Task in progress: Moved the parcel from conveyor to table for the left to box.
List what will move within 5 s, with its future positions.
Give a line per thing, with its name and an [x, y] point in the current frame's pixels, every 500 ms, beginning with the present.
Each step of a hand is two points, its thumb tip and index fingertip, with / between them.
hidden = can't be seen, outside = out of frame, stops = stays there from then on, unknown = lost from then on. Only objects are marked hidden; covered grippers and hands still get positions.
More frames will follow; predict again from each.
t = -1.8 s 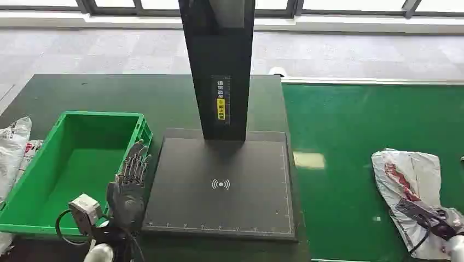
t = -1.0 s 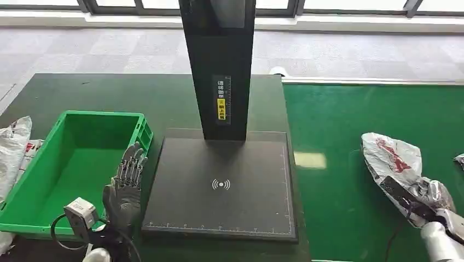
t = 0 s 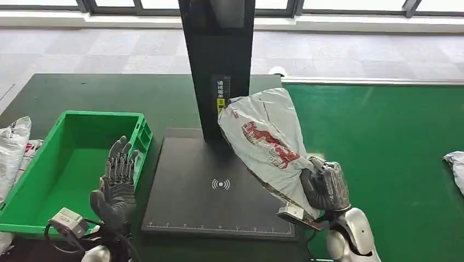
white plastic parcel with red logo: [270, 148] [253, 151] [239, 158] [231, 170] [231, 170] [232, 171] [232, 172] [232, 172] [234, 172] [235, 174] [226, 177]
long white parcel with dark red print: [457, 172] [455, 175] [453, 178] [451, 182] [449, 186] [448, 190] [446, 193] [445, 196] [442, 198] [439, 200] [435, 201]
left robot hand: [95, 193]/[123, 138] [100, 185]/[128, 133] [107, 179]/[134, 129] [114, 174]/[142, 127] [118, 177]/[144, 129] [145, 173]/[154, 130] [199, 173]/[200, 130] [239, 187]/[244, 148] [250, 196]/[259, 168] [248, 197]/[258, 179] [236, 190]/[248, 172]
right robot hand: [305, 172]/[312, 159] [288, 172]/[295, 159] [268, 176]/[277, 151] [246, 185]/[261, 136] [240, 192]/[256, 136] [237, 208]/[258, 141] [240, 229]/[265, 146] [238, 232]/[260, 143] [233, 233]/[251, 141] [228, 233]/[244, 139] [228, 232]/[244, 137]

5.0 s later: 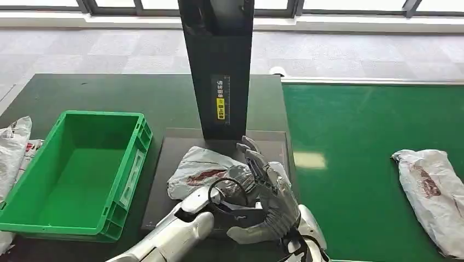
white plastic parcel with red logo: [226, 177] [199, 149] [130, 124] [38, 131] [64, 140] [93, 149] [111, 157] [108, 158] stops
long white parcel with dark red print: [435, 201] [431, 202] [427, 202] [422, 202] [418, 201] [413, 201] [409, 201] [404, 201] [399, 201] [394, 201] [389, 201]
left robot hand: [236, 190]/[248, 172] [204, 164]/[198, 148] [141, 150]/[116, 127] [52, 145]/[21, 134] [73, 136]/[39, 137] [95, 140]/[61, 127] [105, 144]/[72, 117] [83, 146]/[52, 118] [50, 166]/[27, 127] [59, 172]/[55, 126] [67, 176]/[78, 125]
right robot hand: [228, 232]/[244, 137] [239, 234]/[262, 143] [247, 237]/[277, 149] [249, 249]/[280, 156] [253, 253]/[285, 158] [253, 254]/[283, 158] [251, 255]/[279, 159] [252, 250]/[281, 158] [267, 230]/[304, 158] [299, 220]/[332, 164] [329, 212]/[356, 170]

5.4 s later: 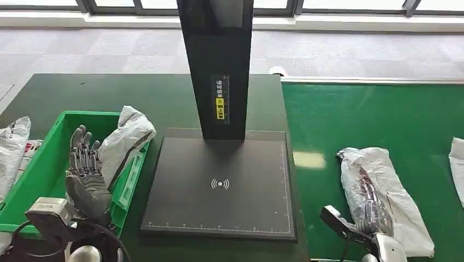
long white parcel with dark red print: [383, 201] [377, 201] [371, 200] [367, 201] [365, 185] [365, 184] [364, 183] [364, 183] [364, 183] [364, 183] [327, 158]
wide white parcel with faded red print: [458, 169] [456, 173] [454, 177] [453, 181] [452, 185] [451, 187] [450, 188] [447, 189] [445, 189] [441, 190] [436, 190]
left robot hand: [70, 177]/[81, 126] [73, 174]/[85, 125] [77, 171]/[90, 123] [80, 169]/[93, 122] [81, 169]/[94, 122] [81, 170]/[94, 123] [81, 170]/[94, 123] [81, 170]/[93, 123] [80, 170]/[92, 124] [78, 171]/[92, 124] [80, 174]/[92, 126]
right robot hand: [341, 214]/[362, 170] [345, 209]/[365, 178] [347, 206]/[365, 189] [347, 205]/[362, 195] [349, 191]/[365, 182] [349, 190]/[364, 180] [349, 189]/[364, 179] [349, 189]/[364, 179] [349, 189]/[364, 179] [349, 189]/[364, 179] [318, 179]/[332, 165]

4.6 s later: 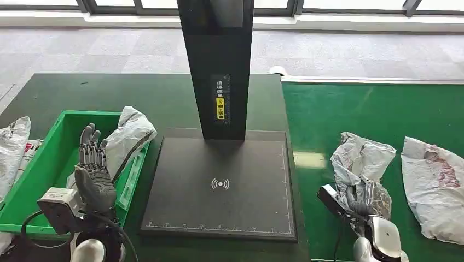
long white parcel with dark red print: [364, 183] [317, 152] [280, 141] [278, 143] [266, 147] [245, 160] [223, 173] [220, 182] [220, 188] stops
wide white parcel with faded red print: [440, 190] [435, 190] [429, 190] [426, 190] [420, 190] [415, 190] [410, 190] [404, 190] [398, 190] [392, 189] [386, 189]
left robot hand: [78, 171]/[91, 124] [80, 175]/[93, 127] [83, 177]/[95, 130] [84, 179]/[96, 131] [88, 176]/[102, 130] [97, 172]/[110, 128] [105, 169]/[119, 126] [100, 167]/[108, 124] [118, 171]/[114, 123] [188, 203]/[186, 150] [220, 209]/[227, 166]
right robot hand: [349, 189]/[364, 179] [310, 176]/[323, 162] [274, 172]/[290, 154] [276, 175]/[291, 156] [267, 174]/[281, 156] [249, 183]/[261, 153] [231, 192]/[242, 149] [226, 202]/[242, 146] [228, 213]/[249, 148] [244, 238]/[265, 158] [250, 248]/[270, 159]

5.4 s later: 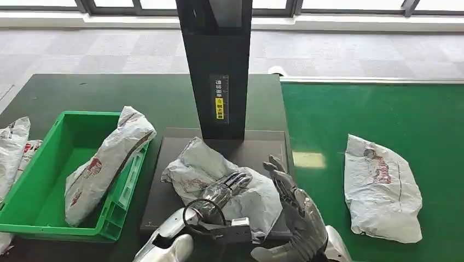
white plastic parcel with red logo: [106, 165] [106, 165] [106, 165] [102, 167] [96, 169] stops
long white parcel with dark red print: [224, 188] [227, 179] [221, 185] [186, 169] [145, 147] [37, 143] [50, 151] [74, 154] [79, 157] [84, 161] [83, 162]
wide white parcel with faded red print: [382, 189] [376, 189] [370, 188] [365, 188] [359, 188] [352, 188] [346, 188] [340, 188] [336, 188] [331, 188] [327, 188]
left robot hand: [236, 206]/[251, 176] [244, 207]/[252, 184] [240, 205]/[247, 187] [201, 185]/[198, 166] [153, 162]/[138, 139] [62, 175]/[19, 166] [61, 153]/[28, 147] [79, 148]/[49, 141] [76, 141]/[42, 136] [73, 133]/[35, 130] [48, 163]/[19, 153]
right robot hand: [252, 253]/[271, 156] [249, 248]/[270, 150] [251, 246]/[272, 149] [255, 248]/[280, 152] [260, 252]/[290, 156] [262, 254]/[293, 158] [264, 253]/[297, 157] [262, 254]/[294, 157] [259, 251]/[291, 154] [257, 248]/[288, 152] [262, 225]/[294, 147]

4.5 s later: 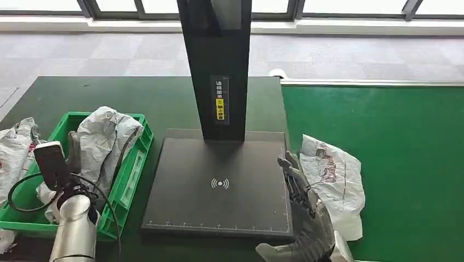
wide white parcel with faded red print: [331, 188] [327, 188] [323, 187] [319, 186] [318, 186] [319, 186] [319, 187] [319, 187] [321, 186] [326, 181] [323, 168]
left robot hand: [73, 133]/[35, 130] [48, 163]/[19, 153] [23, 193]/[3, 176] [11, 210]/[0, 189] [8, 219]/[0, 194] [5, 219]/[0, 187] [2, 217]/[0, 176] [0, 214]/[0, 166] [0, 211]/[1, 159] [0, 212]/[1, 162] [0, 216]/[0, 169]
right robot hand: [257, 248]/[288, 152] [262, 225]/[294, 147] [267, 202]/[300, 141] [280, 192]/[312, 140] [292, 191]/[323, 145] [302, 198]/[331, 158] [312, 205]/[339, 172] [318, 207]/[340, 183] [321, 201]/[338, 183] [330, 192]/[348, 174] [333, 189]/[355, 166]

